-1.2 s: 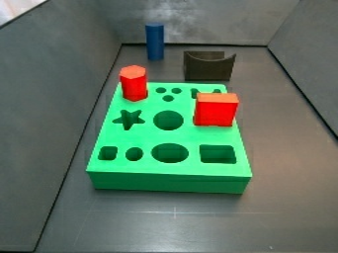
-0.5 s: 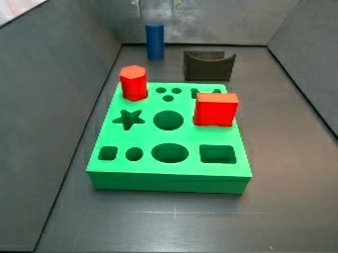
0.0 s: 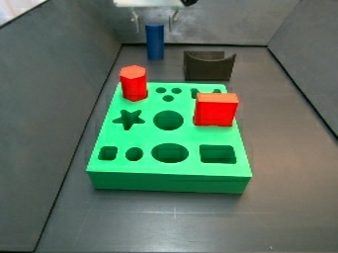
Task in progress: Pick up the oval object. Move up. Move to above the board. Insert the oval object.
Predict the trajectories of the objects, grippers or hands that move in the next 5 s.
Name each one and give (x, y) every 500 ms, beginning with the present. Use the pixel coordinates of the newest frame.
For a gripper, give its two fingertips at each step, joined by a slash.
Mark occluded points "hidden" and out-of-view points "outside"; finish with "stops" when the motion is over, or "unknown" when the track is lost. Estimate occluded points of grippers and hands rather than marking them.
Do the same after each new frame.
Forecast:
blue oval peg: (155, 41) (154, 41) (153, 42) (152, 39) (147, 25) (141, 11) (138, 1) hidden hidden hidden (163, 0)
gripper: (170, 31)/(142, 32) (162, 33)/(149, 34) (159, 35)/(147, 35) (161, 33)/(148, 33) (159, 15)/(146, 15) outside outside outside outside outside outside

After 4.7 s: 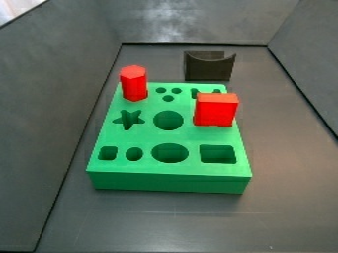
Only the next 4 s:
blue oval peg: hidden (163, 0) (181, 35) (182, 85) (178, 125) (174, 125) (171, 124) (173, 133) (176, 141)
gripper: outside outside (203, 15)/(168, 13) (200, 75)/(169, 72) (194, 117)/(166, 113) (190, 118)/(161, 115) (191, 112)/(164, 111) (188, 121)/(160, 120) (189, 144)/(164, 142)

